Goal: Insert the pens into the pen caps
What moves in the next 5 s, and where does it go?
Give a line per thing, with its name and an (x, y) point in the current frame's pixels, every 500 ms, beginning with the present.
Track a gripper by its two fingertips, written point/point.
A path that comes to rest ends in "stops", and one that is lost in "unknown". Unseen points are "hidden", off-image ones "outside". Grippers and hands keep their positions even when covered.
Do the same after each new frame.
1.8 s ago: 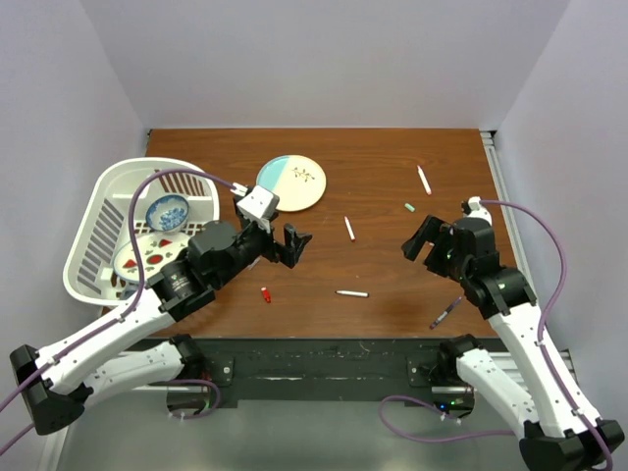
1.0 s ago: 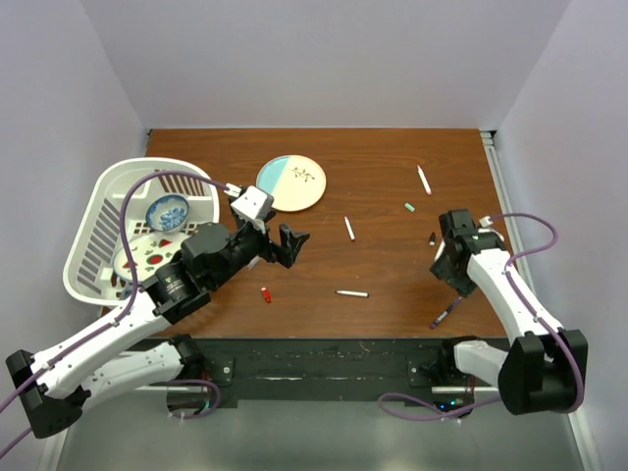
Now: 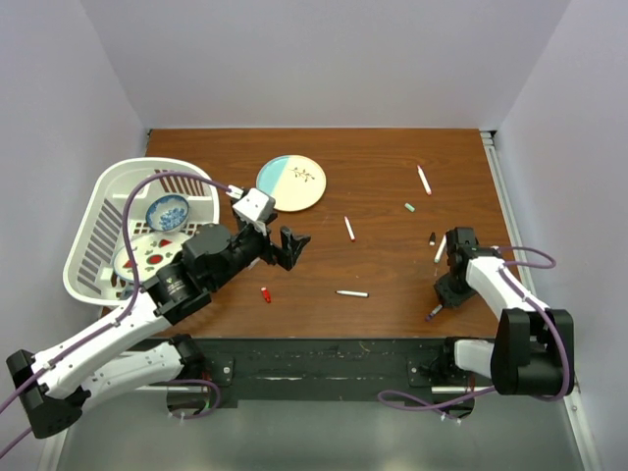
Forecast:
purple pen: (443, 304) (436, 290) (387, 258) (385, 252) (385, 249) (386, 247) (387, 243) (388, 241) (392, 241) (395, 247) (395, 252)
robot's left gripper: (277, 215)/(309, 235) (285, 221)/(312, 241) (327, 253)/(343, 268) (361, 262)/(368, 273) (372, 262)/(375, 270) (374, 265)/(377, 273) (379, 268)/(379, 268) (380, 267)/(380, 267) (350, 247)/(365, 260) (263, 230)/(284, 240) (250, 250)/(268, 259)
robot's right gripper: (442, 299)/(447, 305) (436, 287)/(437, 287) (388, 252)/(388, 252) (386, 243)/(387, 243) (385, 245)/(385, 245) (387, 242)/(387, 242) (384, 238)/(386, 239) (381, 240)/(382, 240) (384, 242)/(384, 242) (390, 245)/(391, 245) (390, 250)/(391, 250)

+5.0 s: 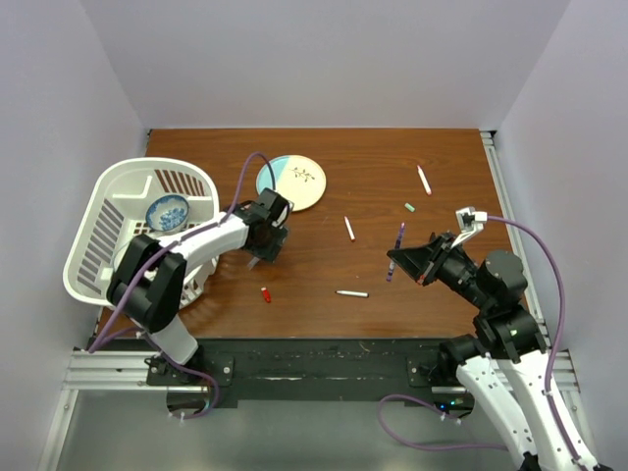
purple pen: (395, 252) (393, 254) (391, 255) (365, 268) (332, 280) (316, 276) (312, 277) (309, 279) stops
translucent purple pen cap: (254, 262) (261, 264) (267, 266) (283, 253) (299, 239) (301, 241) (300, 240) (299, 240) (300, 242) (301, 247) (303, 248)
robot's left gripper: (250, 250)/(268, 259) (252, 259)/(261, 263) (261, 263)/(262, 263) (286, 251)/(286, 251) (297, 229)/(297, 229) (299, 238)/(299, 238) (297, 237)/(298, 237) (297, 237)/(297, 237) (297, 237)/(297, 238) (298, 245)/(298, 245) (301, 250)/(305, 254)
robot's right gripper: (390, 250)/(391, 250) (392, 252)/(392, 252) (391, 255)/(391, 255) (366, 258)/(366, 258) (321, 285)/(322, 285) (310, 277)/(310, 276) (306, 278)/(307, 277) (304, 280)/(304, 279) stops

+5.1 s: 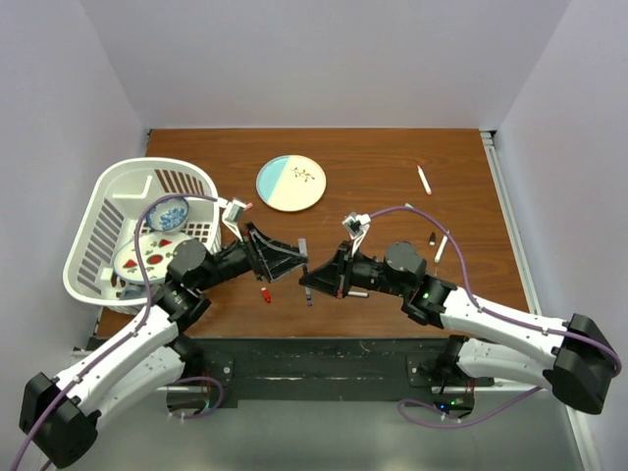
purple pen: (306, 278) (306, 281) (305, 287) (309, 294) (310, 295) (318, 287) (325, 286) (326, 285) (319, 282) (306, 284) (298, 284)
translucent purple pen cap: (303, 248) (303, 252) (301, 259) (299, 270) (296, 271) (302, 266) (317, 262) (323, 261) (318, 260) (308, 264) (299, 264)
robot's left gripper: (301, 250)/(307, 257) (303, 237)/(309, 244) (304, 248)/(304, 248) (300, 260)/(300, 260) (298, 264)/(298, 264) (299, 258)/(299, 258) (320, 251)/(320, 251) (324, 250)/(324, 250) (322, 248)/(322, 248) (305, 253)/(315, 252) (277, 222)/(306, 224)
robot's right gripper: (301, 279)/(301, 279) (300, 282)/(300, 282) (299, 287)/(299, 287) (303, 292)/(303, 291) (304, 292)/(304, 292) (310, 283)/(311, 283) (319, 284)/(321, 281) (345, 299)/(355, 283) (354, 300)/(370, 287) (357, 296)/(376, 285) (355, 267)/(380, 264)

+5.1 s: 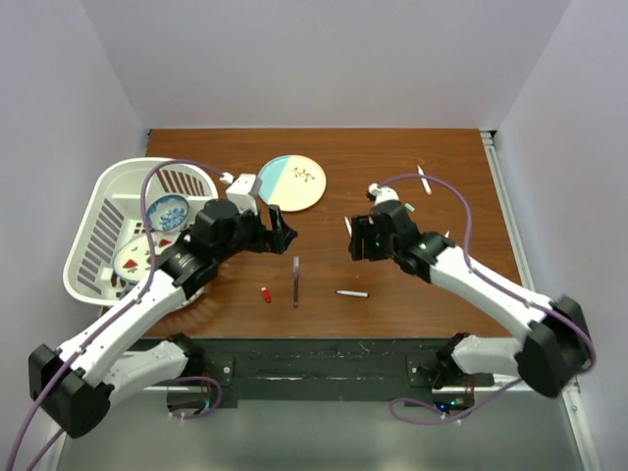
white pen with red tip: (349, 229) (349, 229) (349, 229) (346, 238) (323, 264) (317, 266) (312, 269) (313, 268) (320, 267) (330, 268) (333, 268)
robot's left gripper: (266, 227)/(295, 233) (251, 234)/(281, 243) (250, 233)/(280, 242) (258, 240)/(286, 250) (293, 257)/(310, 260) (304, 249)/(315, 250) (315, 251)/(315, 251) (315, 253)/(315, 253) (284, 248)/(300, 244) (247, 280)/(259, 274) (252, 288)/(264, 283)
robot's right gripper: (351, 247)/(372, 245) (347, 225)/(358, 222) (350, 230)/(354, 229) (350, 239)/(350, 239) (324, 269)/(324, 269) (317, 268)/(317, 268) (309, 276)/(314, 274) (307, 285)/(307, 285) (315, 282)/(315, 282) (324, 281)/(324, 281) (328, 282)/(328, 282)

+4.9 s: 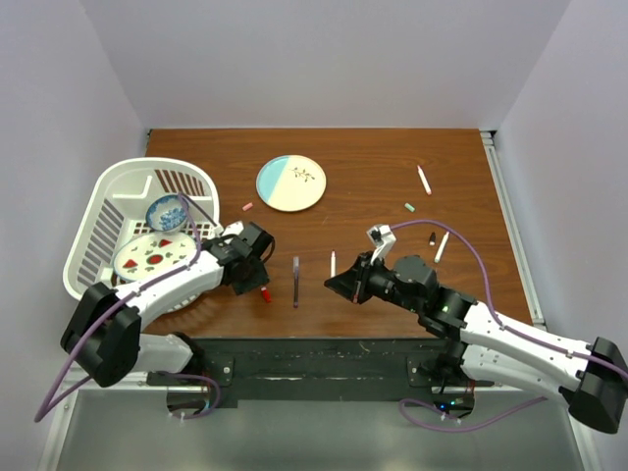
white pen with red tip: (333, 268) (335, 270) (337, 269) (325, 280) (313, 286) stops
red pen cap: (266, 294) (266, 294) (266, 294) (289, 243) (305, 248) (305, 255) (305, 263) (307, 269) stops
robot's left gripper: (250, 288)/(263, 283) (260, 290)/(269, 286) (263, 291)/(266, 290) (285, 238)/(288, 237) (302, 240)/(304, 240) (304, 246)/(305, 247) (304, 257)/(304, 258) (308, 263)/(308, 264) (312, 272)/(313, 278) (314, 262)/(316, 267) (315, 267)/(315, 268)
robot's right gripper: (327, 282)/(327, 281) (329, 283)/(329, 282) (332, 281)/(332, 281) (321, 293)/(321, 293) (308, 302)/(309, 301) stops

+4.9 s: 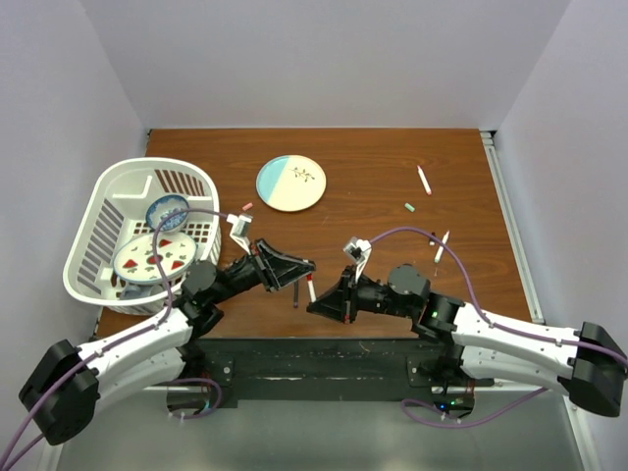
white pen with red tip: (312, 291) (312, 288) (316, 285) (318, 285) (319, 281) (335, 298) (324, 296) (318, 293) stops
red pen cap: (308, 270) (304, 268) (306, 266) (307, 266) (304, 262) (327, 275) (324, 275) hidden hidden (317, 273) (317, 273)
robot's left gripper: (315, 267)/(315, 268) (312, 265)/(312, 266) (313, 263)/(313, 264) (315, 264)/(315, 264) (312, 260)/(312, 260) (334, 266)/(335, 267) (327, 268)/(328, 268) (320, 270)/(322, 270) (311, 267)/(325, 267) (278, 232)/(311, 233) (244, 243)/(276, 249)
robot's right gripper: (309, 304)/(309, 303) (311, 296)/(312, 296) (317, 293)/(317, 293) (319, 292)/(319, 292) (317, 284)/(318, 283) (331, 281)/(333, 273) (359, 304)/(371, 286) (361, 302)/(377, 289) (364, 298)/(386, 290) (364, 275)/(395, 271) (354, 279)/(372, 271)

